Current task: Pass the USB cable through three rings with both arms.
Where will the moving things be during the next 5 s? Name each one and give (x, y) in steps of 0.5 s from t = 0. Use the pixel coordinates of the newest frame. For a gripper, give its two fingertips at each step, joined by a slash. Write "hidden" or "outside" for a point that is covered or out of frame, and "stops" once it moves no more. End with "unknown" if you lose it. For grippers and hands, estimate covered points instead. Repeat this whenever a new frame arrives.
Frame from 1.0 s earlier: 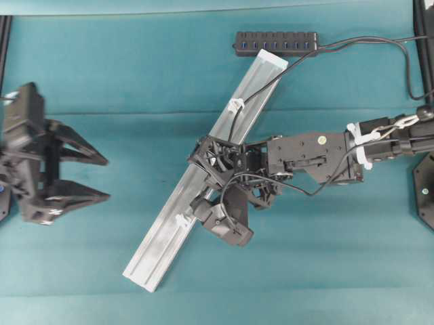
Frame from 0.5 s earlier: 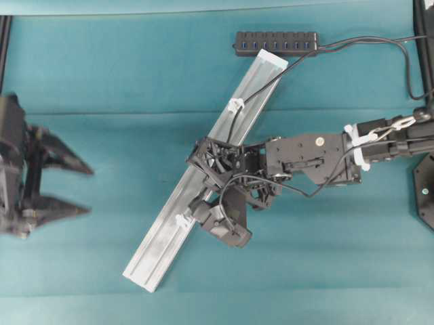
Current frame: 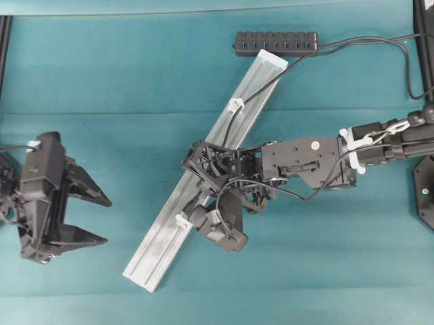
black USB cable: (311, 54) (304, 59) (300, 61) (300, 62) (300, 62) (300, 62) (300, 62) (300, 62) (300, 62) (300, 62) (294, 65)
robot's left gripper: (110, 201)/(104, 246) (113, 202)/(107, 247) (129, 208)/(127, 248) (154, 222)/(162, 254) (170, 217)/(182, 244) (175, 214)/(188, 239) (179, 226)/(188, 242) (181, 232)/(183, 236) (180, 232)/(182, 236) (179, 233)/(181, 236) (168, 234)/(170, 237)
robot's right gripper: (203, 189)/(199, 186) (199, 203)/(194, 200) (193, 212)/(188, 209) (190, 212)/(186, 209) (190, 211)/(185, 208) (190, 209)/(185, 206) (189, 208)/(185, 205) (190, 208)/(186, 205) (195, 210)/(186, 204) (200, 217)/(171, 189) (196, 203)/(171, 171)

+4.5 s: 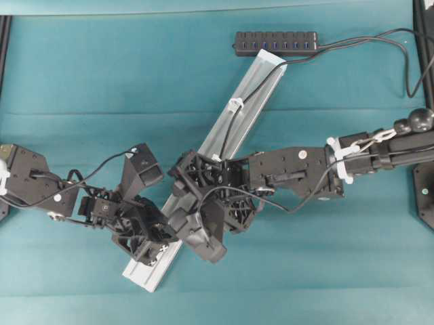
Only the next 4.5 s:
black USB cable: (300, 62) (294, 65) (289, 68) (282, 71) (276, 75) (271, 78) (268, 80) (265, 81) stops
robot's left gripper: (179, 233)/(181, 236) (168, 234)/(170, 237) (164, 245)/(165, 248) (154, 256)/(156, 259) (151, 257)/(153, 260) (151, 258)/(153, 261) (150, 257)/(151, 260) (143, 243)/(154, 275) (142, 224)/(136, 269) unknown
robot's right gripper: (200, 216)/(171, 189) (196, 203)/(171, 171) (197, 189)/(174, 156) (205, 181)/(183, 147) (215, 182)/(192, 147) (237, 180)/(214, 145) (236, 172)/(217, 134) (241, 176)/(223, 138) (240, 170)/(229, 126) unknown

